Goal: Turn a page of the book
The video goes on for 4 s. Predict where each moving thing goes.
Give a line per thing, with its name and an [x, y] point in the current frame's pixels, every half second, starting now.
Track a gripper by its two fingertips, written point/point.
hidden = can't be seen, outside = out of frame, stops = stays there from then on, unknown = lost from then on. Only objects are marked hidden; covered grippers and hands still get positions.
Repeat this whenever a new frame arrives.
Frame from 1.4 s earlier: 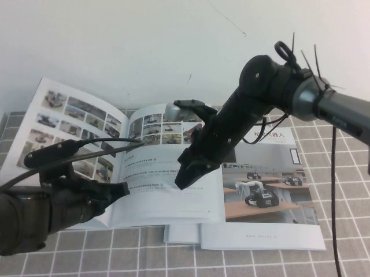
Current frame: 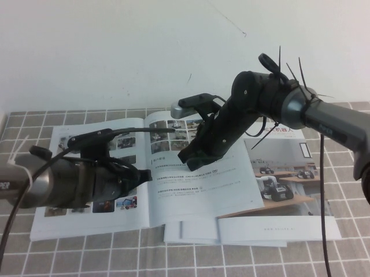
robot's left gripper: [131, 187]/[131, 187] [151, 153]/[151, 153] [86, 155]/[86, 155] outside outside stops
robot's right gripper: [192, 168]/[192, 168] [212, 138]/[212, 138] [308, 53]/[308, 52] outside outside outside outside outside outside

